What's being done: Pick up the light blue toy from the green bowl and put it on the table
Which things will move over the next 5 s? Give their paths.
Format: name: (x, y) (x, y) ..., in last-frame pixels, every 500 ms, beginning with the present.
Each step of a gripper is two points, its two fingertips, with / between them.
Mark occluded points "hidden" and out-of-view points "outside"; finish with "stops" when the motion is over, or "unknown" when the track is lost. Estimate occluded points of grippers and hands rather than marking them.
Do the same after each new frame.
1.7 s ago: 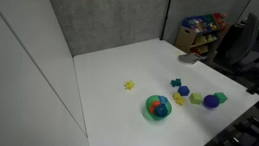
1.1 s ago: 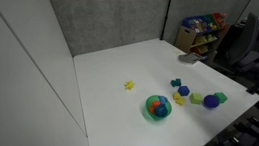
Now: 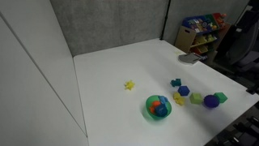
light blue toy: (163, 101) (163, 101) (163, 101) (163, 101) (163, 101) (163, 101) (163, 101) (163, 101) (162, 102) (159, 103) (158, 103)
green bowl: (159, 107) (159, 107) (159, 107) (159, 107) (159, 107) (159, 107) (159, 107) (159, 107) (157, 108) (154, 109) (153, 110)
orange toy: (155, 107) (155, 107) (155, 107) (155, 107) (155, 107) (155, 107) (155, 107) (155, 107) (154, 108) (150, 109) (149, 109)
dark blue cube: (161, 110) (161, 110) (161, 110) (161, 110) (161, 110) (161, 110) (161, 110) (161, 110) (160, 112) (156, 113) (154, 114)
gripper: (245, 34)/(237, 37) (219, 51)/(214, 54) (203, 65)/(199, 69) (190, 74)/(185, 78) (189, 75)/(184, 79) (182, 77)/(177, 82) (174, 88)/(169, 94) (172, 97)/(165, 102) (167, 101)/(162, 105) (164, 103)/(162, 104) (163, 103)/(162, 104)

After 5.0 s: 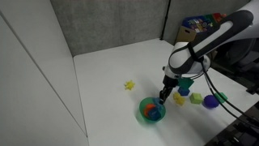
light blue toy: (158, 103) (157, 100) (162, 92) (168, 83) (174, 77) (176, 78) (172, 80) (168, 82) (166, 83) (164, 84) (163, 84)
gripper: (163, 103)/(162, 104) (162, 99)/(160, 100) (165, 94)/(165, 94) (172, 82)/(172, 82) (179, 75)/(179, 76) (181, 77)/(180, 78) (178, 80)/(177, 81) (173, 81)/(172, 82) (171, 82)/(170, 83) (169, 84)/(169, 84) (169, 82)/(167, 85)

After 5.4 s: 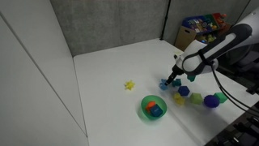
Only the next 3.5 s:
gripper: (170, 80)/(166, 85) (171, 75)/(166, 81) (179, 72)/(173, 77) (189, 68)/(180, 70) (200, 63)/(188, 67) (221, 58)/(206, 65) (237, 56)/(223, 63) (242, 55)/(234, 60)

